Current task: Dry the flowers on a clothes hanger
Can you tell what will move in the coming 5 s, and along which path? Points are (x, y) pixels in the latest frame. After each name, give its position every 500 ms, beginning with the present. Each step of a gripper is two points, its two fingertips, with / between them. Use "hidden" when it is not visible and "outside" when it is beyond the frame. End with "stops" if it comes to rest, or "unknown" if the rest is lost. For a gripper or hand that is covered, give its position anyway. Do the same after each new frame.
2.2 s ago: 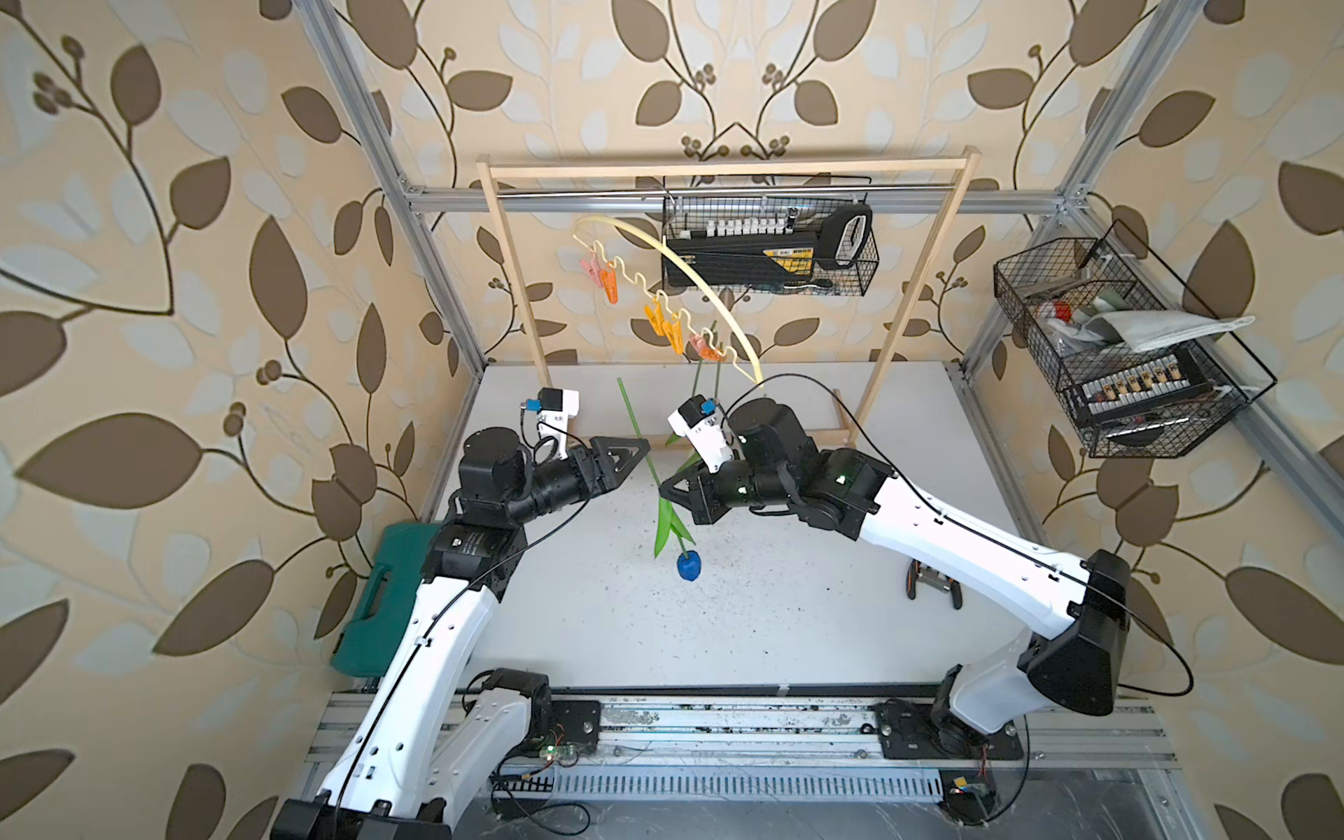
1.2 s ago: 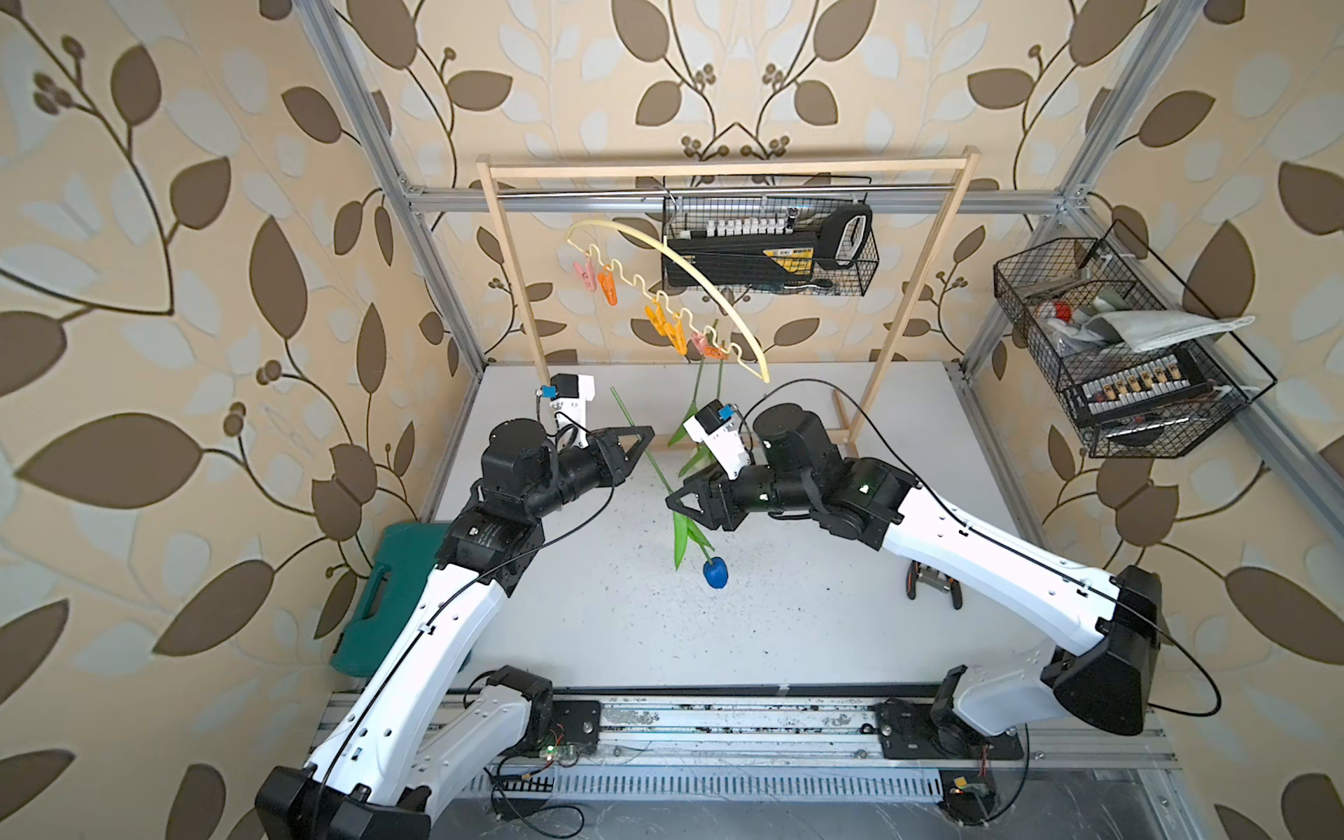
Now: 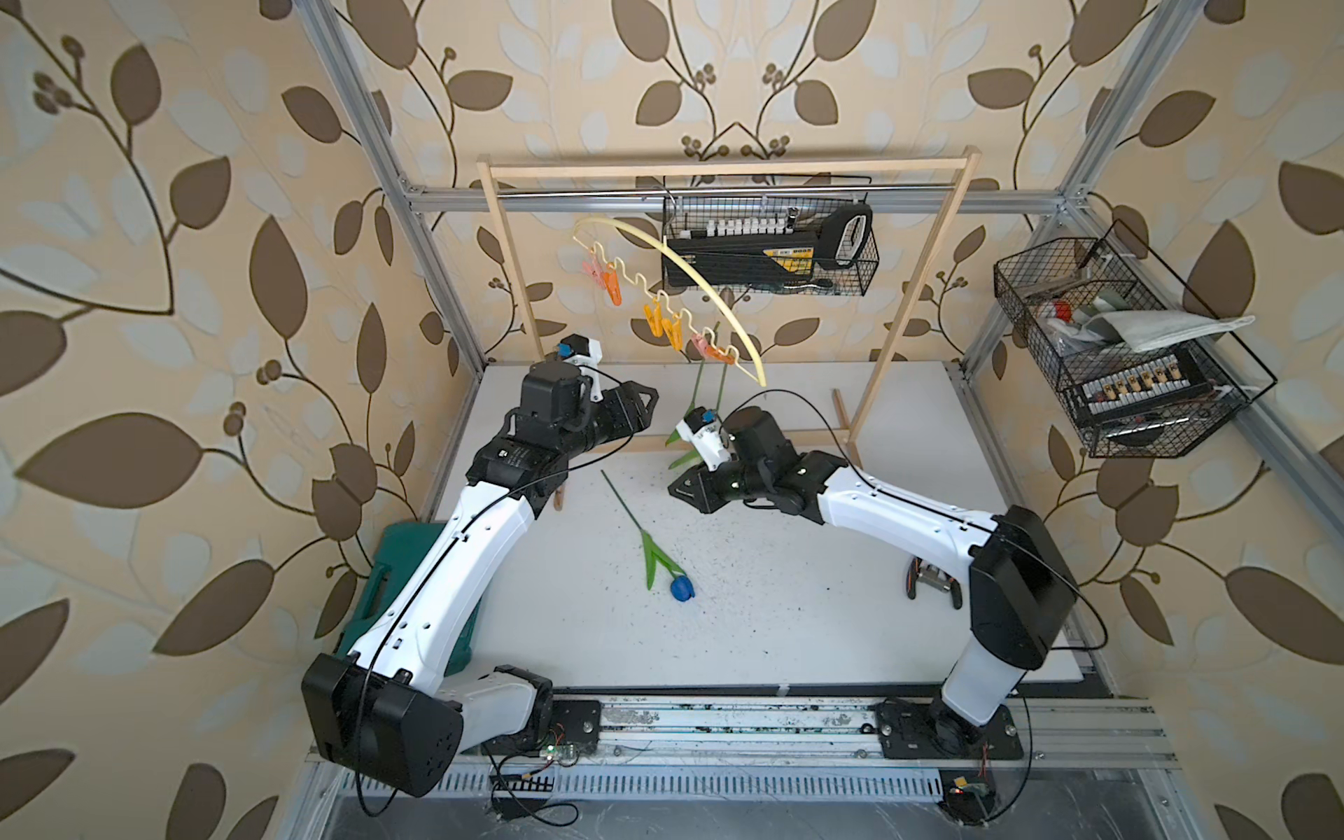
blue tulip with green stem: (651, 542) (651, 542) (655, 543) (676, 535) (693, 483) (702, 459) (708, 451) stops
robot's left gripper: (621, 404)/(652, 393) (552, 452)/(575, 427) (555, 459)/(578, 434) (560, 461)/(587, 433) (633, 383)/(665, 376) (649, 347)/(677, 343) (669, 327)/(695, 326) (664, 336)/(694, 333) (668, 329)/(689, 328) stops
robot's right gripper: (669, 491)/(677, 487) (627, 536)/(643, 524) (636, 525)/(641, 520) (659, 518)/(661, 516) (685, 451)/(687, 451) (699, 435)/(701, 435) (705, 431)/(707, 431) stops

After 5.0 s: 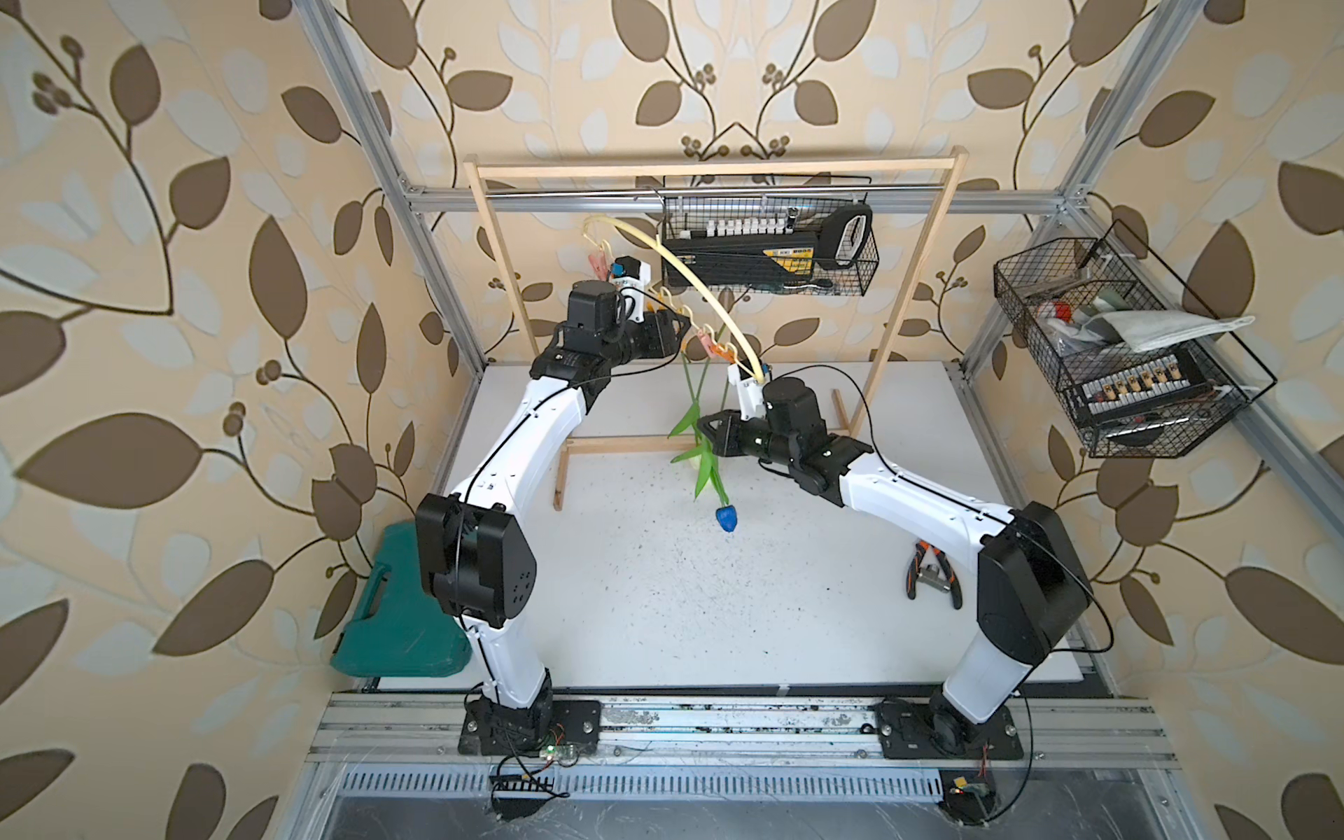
blue tulip with green stem: (706, 445) (706, 445) (704, 436) (703, 424) (696, 408) (693, 403) (691, 402) (692, 404) (693, 406) (673, 427) (634, 496)
robot's right gripper: (700, 423)/(702, 423) (700, 424)/(702, 424) (699, 419)/(702, 419) (700, 397)/(702, 397) (690, 383)/(692, 383) (686, 376)/(688, 376) (684, 374)/(685, 374) (683, 374)/(685, 374) (684, 379)/(686, 379) (671, 382)/(686, 380) (669, 388)/(687, 385)

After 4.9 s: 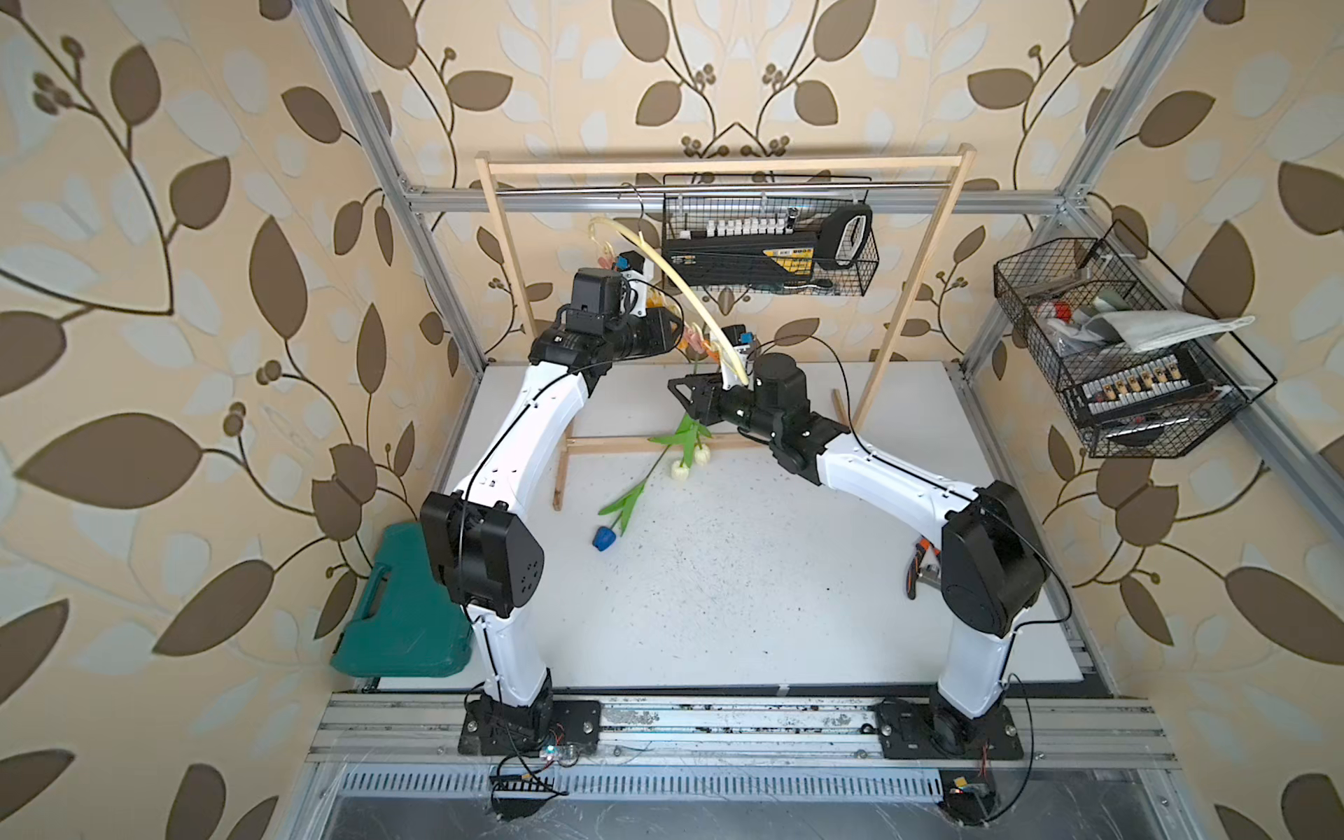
blue tulip with green stem: (634, 496) (634, 496) (634, 496) (634, 496) (638, 500) (643, 506) (683, 558) (700, 575) (681, 509) (675, 455) (675, 434)
robot's right gripper: (670, 383)/(685, 380) (680, 449)/(706, 447) (656, 511)/(684, 516) (657, 475)/(675, 486) (649, 467)/(659, 475) (657, 477)/(658, 479) (687, 531)/(688, 533) (700, 566)/(702, 566) (666, 454)/(668, 454) (671, 430)/(673, 430) (670, 399)/(672, 400)

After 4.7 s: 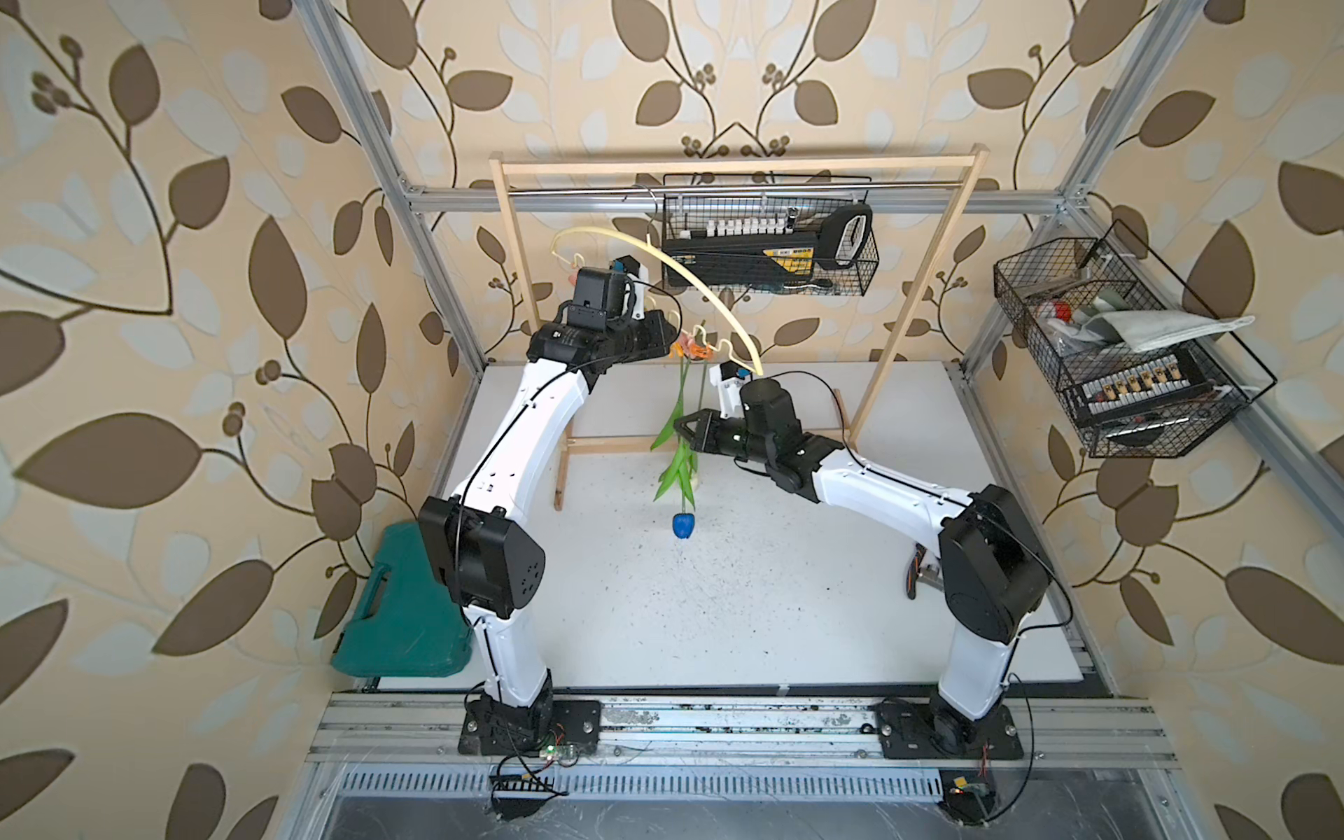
blue tulip with green stem: (680, 449) (672, 424) (670, 418) (668, 418) (659, 395) stops
orange clothes peg: (676, 336) (672, 334) (670, 334) (664, 332) (658, 328) stops
robot's left gripper: (666, 335)/(675, 334) (663, 333)/(672, 331) (663, 333)/(672, 332) (659, 350)/(675, 346) (657, 350)/(674, 346) (645, 352)/(663, 350) (640, 359)/(667, 354) (586, 378)/(640, 364) (537, 458)/(594, 444) (526, 488)/(580, 484) (499, 503)/(550, 491)
robot's right gripper: (676, 423)/(678, 423) (667, 395)/(669, 396) (664, 387)/(666, 388) (662, 387)/(666, 388) (673, 397)/(696, 403) (700, 395)/(726, 404) (712, 392)/(741, 400) (751, 443)/(796, 447) (838, 465)/(900, 460) (864, 497)/(921, 492) (879, 479)/(933, 484)

